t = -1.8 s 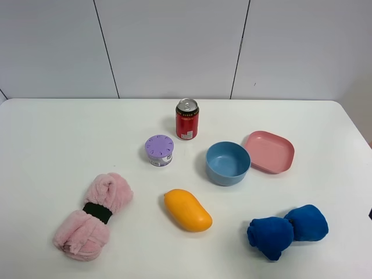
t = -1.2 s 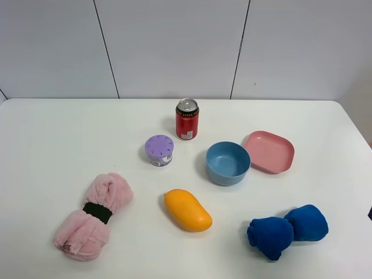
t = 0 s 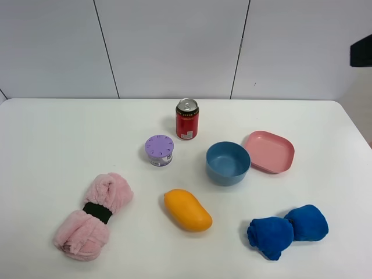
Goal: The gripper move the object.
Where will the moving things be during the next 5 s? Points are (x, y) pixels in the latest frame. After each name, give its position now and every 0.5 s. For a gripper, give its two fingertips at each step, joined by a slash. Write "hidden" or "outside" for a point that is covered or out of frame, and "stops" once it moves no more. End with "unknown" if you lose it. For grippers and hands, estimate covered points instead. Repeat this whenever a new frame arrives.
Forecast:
orange mango: (188, 210) (188, 210) (188, 210) (188, 210) (188, 210) (188, 210) (188, 210) (188, 210) (188, 210) (191, 214) (203, 203)
black robot gripper: (350, 59)/(350, 55) (308, 66)/(307, 62) (302, 71)/(301, 67) (203, 128)/(202, 123) (167, 196)/(194, 178) (167, 224)/(206, 195) (170, 229)/(208, 200) (172, 234)/(209, 205) (175, 234)/(207, 208) (182, 234)/(206, 212) (196, 225)/(220, 201)

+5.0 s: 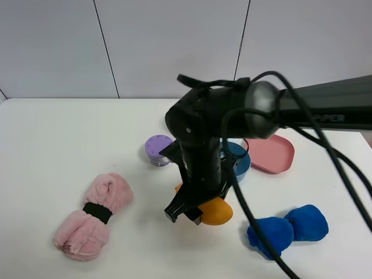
orange mango: (205, 202) (218, 175) (232, 140) (240, 115) (233, 115) (230, 111) (227, 115) stops
black robot gripper: (198, 224)/(221, 200) (209, 198)/(238, 174) (221, 156)/(247, 141) (229, 127)/(252, 118) (223, 126)/(243, 119) (220, 122)/(240, 115) (218, 125)/(242, 115) (227, 128)/(256, 115) (256, 127)/(292, 111) (274, 119)/(316, 102) outside

